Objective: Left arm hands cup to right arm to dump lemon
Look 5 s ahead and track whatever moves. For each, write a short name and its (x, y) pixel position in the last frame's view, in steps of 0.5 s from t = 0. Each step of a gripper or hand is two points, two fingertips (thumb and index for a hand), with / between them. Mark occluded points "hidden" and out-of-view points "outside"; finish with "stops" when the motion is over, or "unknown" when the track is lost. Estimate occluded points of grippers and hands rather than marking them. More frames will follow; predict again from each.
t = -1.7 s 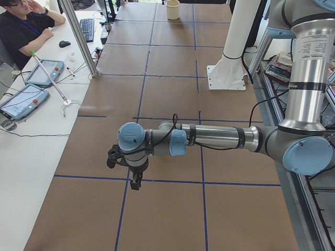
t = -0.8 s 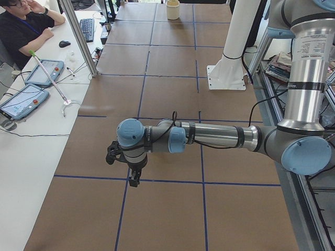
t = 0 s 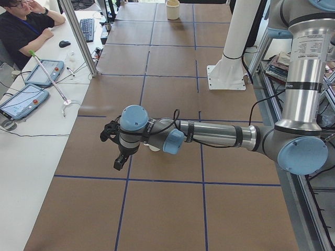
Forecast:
white mug: (154, 143) (154, 143) (154, 143) (154, 143) (154, 143) (154, 140) (155, 130) (155, 119) (152, 100) (150, 80) (153, 72)
robot's left gripper: (121, 167)/(132, 151) (131, 163)/(139, 147) (141, 155)/(144, 140) (145, 150)/(148, 137) (150, 151)/(153, 139) (153, 152)/(156, 141) (154, 144)/(154, 144) (156, 127)/(156, 126) (153, 102)/(153, 102) (157, 79)/(157, 79) (160, 70)/(160, 70)
robot's right gripper: outside (156, 2)/outside (156, 2)/outside (157, 2)/outside (158, 3)/outside (158, 3)/outside (159, 3)/outside (158, 3)/outside (155, 5)/(152, 0) (151, 12)/(145, 8) (148, 22)/(140, 18)

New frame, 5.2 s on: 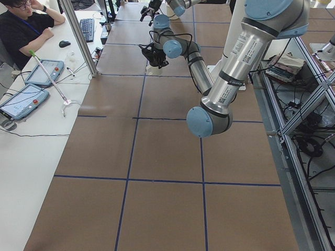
white mug: (154, 69) (153, 60) (154, 53) (157, 49) (160, 46) (160, 44) (161, 43) (161, 42) (160, 42) (158, 40) (150, 31)
robot's left gripper: (159, 67)/(159, 66) (158, 59)/(158, 58) (160, 52)/(159, 52) (164, 48)/(164, 47) (166, 44)/(165, 44) (166, 42)/(165, 42) (166, 41)/(166, 41) (166, 40)/(166, 40) (168, 41)/(164, 35) (166, 57)/(162, 46) (158, 78)/(159, 68)
robot's right gripper: (151, 29)/(142, 24) (161, 40)/(151, 35) (166, 44)/(156, 38) (167, 45)/(157, 39) (167, 45)/(157, 39) (167, 45)/(157, 39) (167, 45)/(157, 39) (167, 45)/(157, 39) (166, 45)/(157, 40) (164, 45)/(155, 40) (153, 35)/(147, 31)

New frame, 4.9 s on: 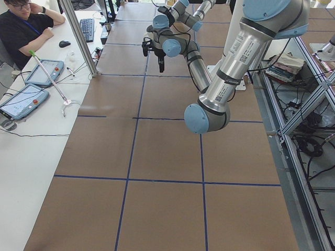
white mug: (151, 34) (147, 15) (157, 7) (164, 1) hidden hidden hidden hidden hidden hidden hidden
hand on the right: (31, 10)/(29, 5) (34, 12)/(32, 7) (34, 12)/(32, 7) (35, 12)/(32, 7) (35, 12)/(32, 7) (35, 12)/(32, 7) (35, 12)/(32, 7) (35, 11)/(32, 6) (35, 9)/(32, 4) (38, 12)/(35, 8) (49, 27)/(46, 29)
robot's left gripper: (159, 76)/(160, 65) (155, 86)/(158, 76) (157, 86)/(158, 77) stops
robot's right gripper: (154, 37)/(148, 33) (149, 19)/(147, 16) (156, 7)/(155, 4) (165, 2)/(164, 0) outside outside outside outside outside outside outside

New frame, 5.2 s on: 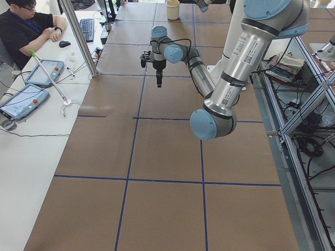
robot's left gripper: (159, 87)/(160, 78) (159, 87)/(160, 77) (159, 87)/(160, 77) (159, 87)/(160, 78) (160, 87)/(160, 78) (160, 87)/(160, 78) (160, 87)/(160, 78) (160, 87)/(160, 77) (160, 87)/(160, 77) (159, 86)/(160, 76) (156, 78)/(157, 68)

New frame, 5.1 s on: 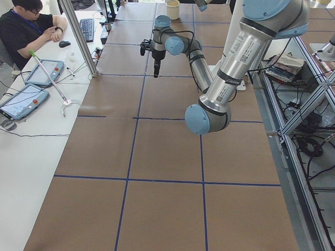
white mug: hidden hidden hidden (143, 31) (144, 42) (148, 47) (152, 52) (155, 54) stops
hand on the left: (55, 28)/(58, 31) (55, 28)/(58, 31) (55, 28)/(58, 31) (55, 29)/(58, 31) (55, 28)/(58, 30) (54, 30)/(56, 33) (52, 31)/(55, 35) (51, 31)/(54, 36) (50, 32)/(53, 36) (47, 30)/(50, 33) (38, 24)/(41, 23)
hand on the right: (54, 33)/(51, 37) (55, 33)/(51, 37) (55, 33)/(52, 37) (55, 33)/(52, 37) (55, 32)/(52, 36) (55, 23)/(52, 24) (55, 13)/(53, 11) (51, 9)/(49, 5) (43, 10)/(41, 6) (38, 11)/(35, 7) (41, 11)/(38, 8)
robot's left gripper: (156, 77)/(157, 67) (155, 72)/(156, 62) (156, 69)/(158, 58) (156, 69)/(156, 59) (157, 62)/(154, 53) (157, 54)/(154, 47) (158, 52)/(154, 45) (158, 53)/(154, 46) (158, 57)/(155, 51) stops
robot's right gripper: outside (160, 1)/outside (149, 16)/(145, 11) (144, 38)/(140, 31) (145, 49)/(142, 40) (150, 56)/(146, 47) (155, 60)/(151, 52) (160, 61)/(154, 54) stops

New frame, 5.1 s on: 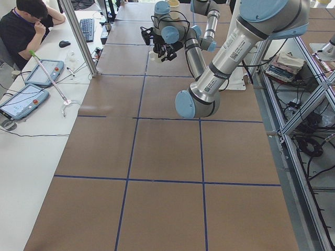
white mug: (157, 54) (157, 54) (157, 54) (157, 54) (157, 54) (157, 55) (158, 55) (158, 55) (150, 59) (142, 67) (138, 80)
hand on the left: (37, 23)/(40, 22) (38, 24)/(42, 23) (38, 25)/(42, 24) (38, 25)/(43, 24) (39, 26)/(43, 25) (41, 28)/(45, 28) (42, 29)/(46, 32) (44, 31)/(48, 35) stops
hand on the right: (42, 11)/(38, 8) (43, 12)/(40, 9) (44, 13)/(40, 9) (44, 13)/(40, 9) (44, 13)/(41, 9) (40, 12)/(37, 7) (35, 10)/(32, 5) (31, 9)/(28, 3) stops
robot's left gripper: (160, 58)/(157, 52) (161, 58)/(158, 52) (163, 58)/(160, 53) (163, 59)/(161, 55) (163, 59)/(161, 55) (163, 56)/(163, 55) (163, 56)/(163, 56) (162, 57)/(162, 57) (156, 62)/(156, 61) (141, 70)/(141, 70) (141, 86)/(141, 86)
robot's right gripper: (161, 61)/(155, 53) (161, 61)/(155, 53) (161, 61)/(155, 53) (161, 61)/(155, 53) (161, 61)/(155, 53) (162, 61)/(155, 52) (163, 62)/(156, 53) (164, 62)/(157, 53) (164, 62)/(157, 54) (165, 63)/(159, 55) (150, 59)/(145, 50)

